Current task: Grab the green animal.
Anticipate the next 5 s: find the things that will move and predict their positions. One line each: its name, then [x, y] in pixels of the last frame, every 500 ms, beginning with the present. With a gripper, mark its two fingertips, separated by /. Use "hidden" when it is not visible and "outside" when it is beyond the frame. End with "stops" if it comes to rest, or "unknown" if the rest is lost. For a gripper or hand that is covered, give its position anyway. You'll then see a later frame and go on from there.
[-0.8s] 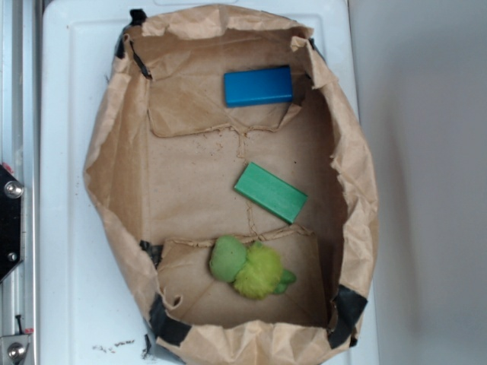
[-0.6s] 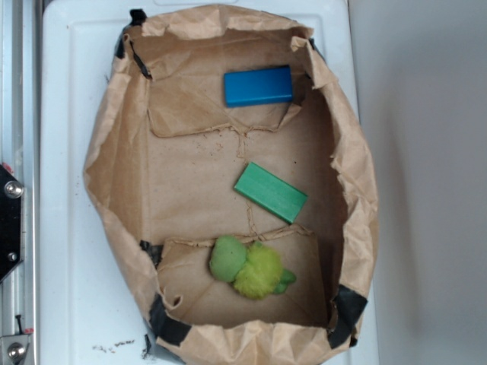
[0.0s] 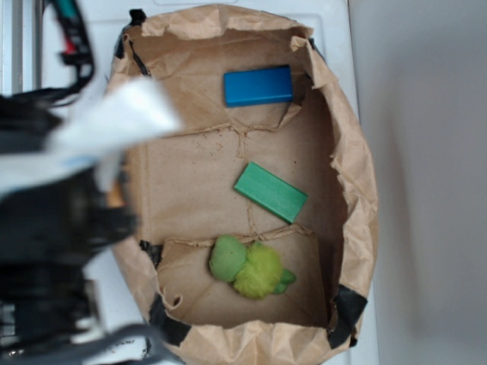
green plush animal: [250, 268] [250, 268] [250, 268] [250, 268] [250, 268] [250, 268] [250, 268] [250, 268] [250, 268] [253, 264] [266, 247]
robot gripper: [53, 171]/[53, 262] [175, 154]/[175, 241] [241, 153]/[241, 233] [243, 174]/[243, 247] [290, 192]/[290, 260] [289, 193]/[288, 262] [258, 197]/[248, 266] [236, 211]/[224, 277] [242, 226]/[236, 288] [250, 236]/[245, 285] [266, 221]/[260, 268]

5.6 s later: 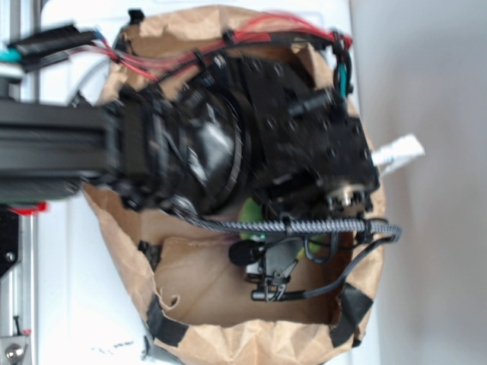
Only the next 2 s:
green plush animal: [281, 227] [247, 214] [232, 194] [238, 172] [239, 157]
robot gripper: [285, 204]/[279, 246] [249, 191]/[241, 236] [234, 171]/[225, 218] [239, 147]/[233, 198] [239, 129]/[236, 182]

